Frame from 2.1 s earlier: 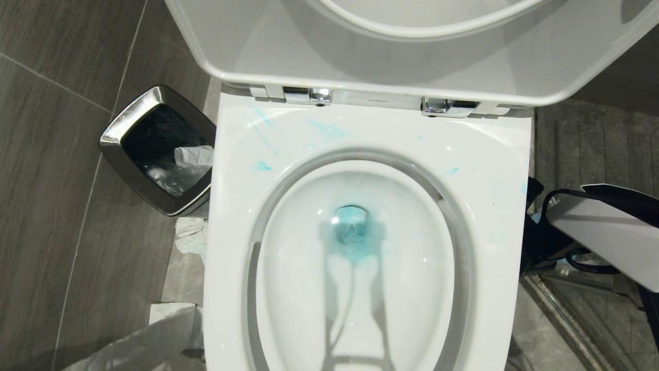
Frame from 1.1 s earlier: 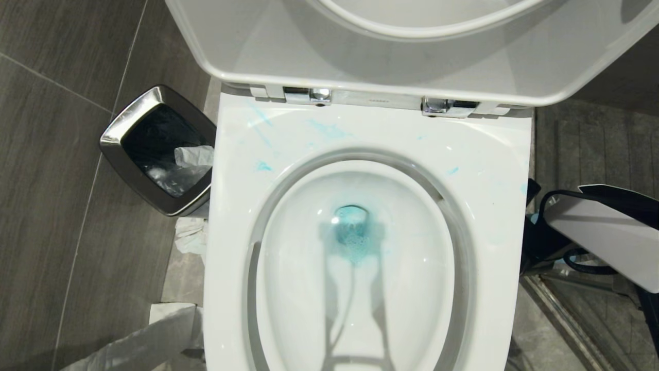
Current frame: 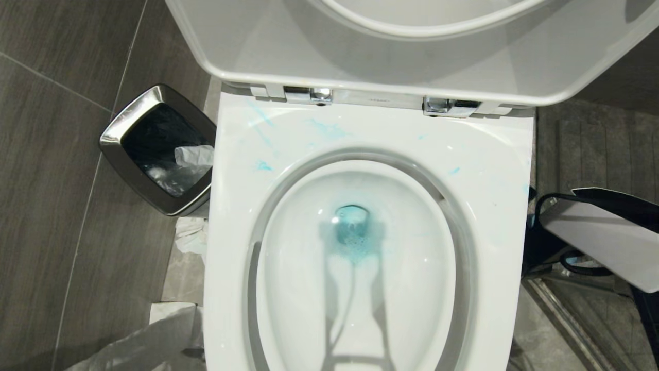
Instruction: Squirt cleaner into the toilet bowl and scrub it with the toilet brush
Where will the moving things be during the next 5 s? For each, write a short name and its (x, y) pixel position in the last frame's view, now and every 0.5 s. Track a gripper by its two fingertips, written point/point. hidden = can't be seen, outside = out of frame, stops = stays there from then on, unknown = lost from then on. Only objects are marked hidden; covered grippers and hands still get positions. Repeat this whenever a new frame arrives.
robot's right gripper: (442, 176)/(469, 174) (441, 178)/(477, 176) (446, 176)/(487, 175) (456, 175)/(500, 176) (463, 174)/(510, 175) (472, 174)/(523, 172) (518, 181)/(584, 178) (618, 204)/(653, 202) (656, 249)/(657, 249) (650, 314)/(651, 314) (644, 351)/(646, 351)

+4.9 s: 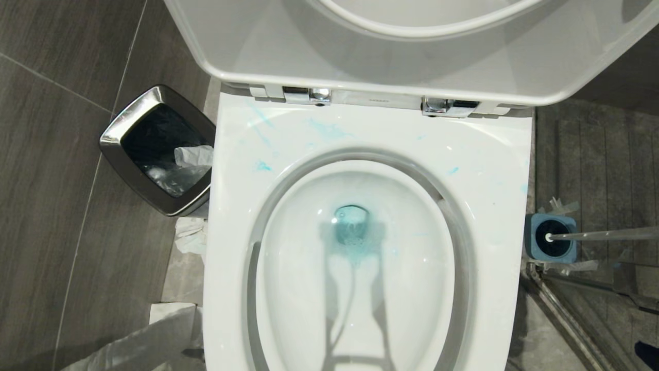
robot's right gripper: (646, 353)/(647, 353) (632, 335)/outside (619, 286)/outside (608, 272)/outside (598, 261)/outside (582, 238)/(648, 232) (569, 219)/(634, 209) (577, 207)/(647, 198) (597, 207)/(641, 203) (612, 213)/(622, 212) (622, 216)/(633, 216)

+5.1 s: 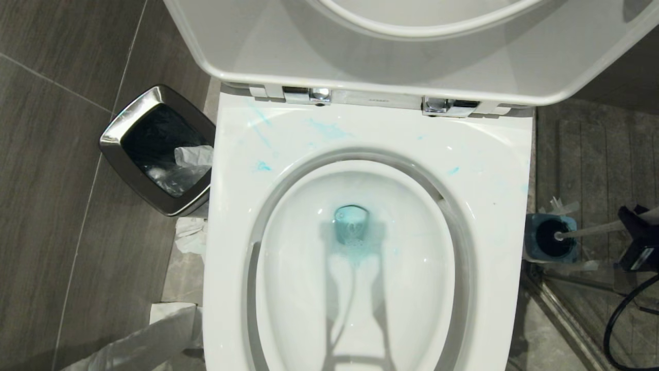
toilet brush with white handle and black bristles: (600, 227) (605, 221) (599, 186) (601, 174) (614, 162) (625, 142) (628, 136) (625, 145) (613, 169) (590, 179) (546, 139)
robot's right gripper: (626, 213)/(637, 213) outside outside outside outside outside outside outside outside outside (597, 52)/(609, 53)

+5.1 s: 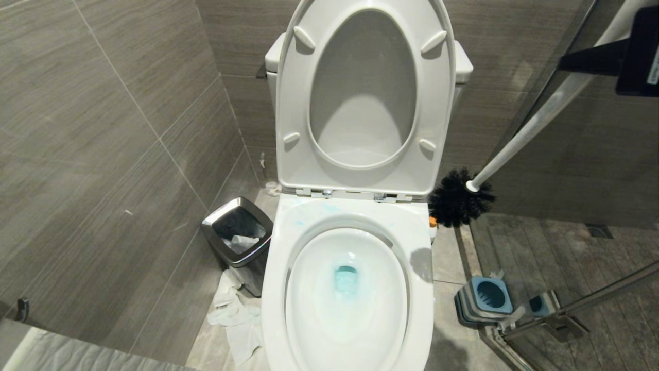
toilet brush with white handle and black bristles: (533, 126) (472, 157) (411, 189) (361, 219) (359, 242) (349, 256) (343, 256) (341, 254) (341, 251) (347, 250) (356, 247)
robot's right gripper: (562, 63)/(574, 64) (476, 103)/(487, 103) (405, 150)/(415, 149) (367, 184)/(374, 183) (360, 210)/(366, 209) (347, 228)/(353, 226) (341, 235)/(346, 233) (343, 218)/(349, 217) (336, 235)/(342, 233) (348, 220)/(354, 218) (355, 222)/(361, 220)

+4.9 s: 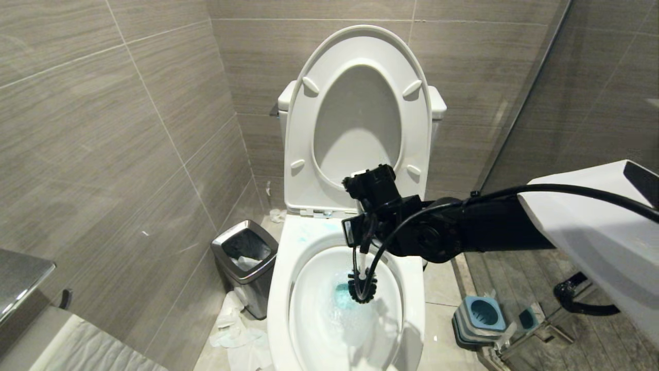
toilet brush with white handle and black bristles: (359, 250) (344, 238) (322, 258) (325, 290) (352, 280) (377, 269) (358, 243) (337, 246) (330, 278) (361, 297) (380, 261)
robot's right gripper: (356, 222)/(363, 220) (343, 212)/(350, 211) (315, 230)/(321, 228) (317, 261)/(324, 259) (353, 256)/(360, 254) (377, 237)/(384, 236) (359, 215)/(365, 214) (333, 218)/(339, 217) (323, 251)/(330, 249) (361, 262)/(368, 260) (382, 228)/(389, 228)

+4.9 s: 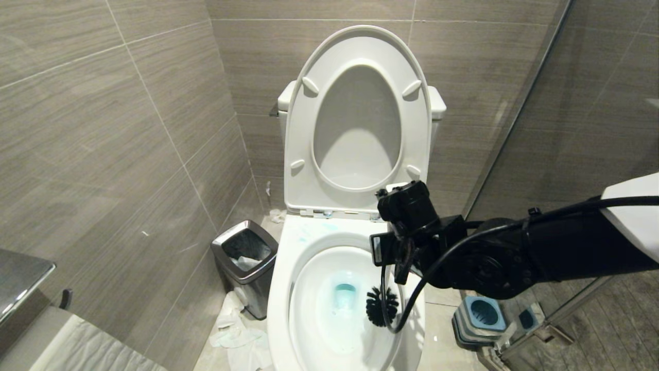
toilet brush with white handle and black bristles: (386, 272) (363, 232) (329, 246) (325, 252) (331, 255) (337, 257) (339, 263) (336, 247) (334, 259) (334, 266) (335, 274)
robot's right gripper: (384, 238)/(391, 237) (364, 206)/(370, 206) (322, 219)/(329, 218) (331, 248)/(338, 246) (349, 226)/(356, 225) (333, 228)/(339, 226) (334, 239)/(340, 238) (334, 220)/(340, 219) (329, 236)/(335, 235) (338, 235)/(345, 233) (349, 242)/(356, 240)

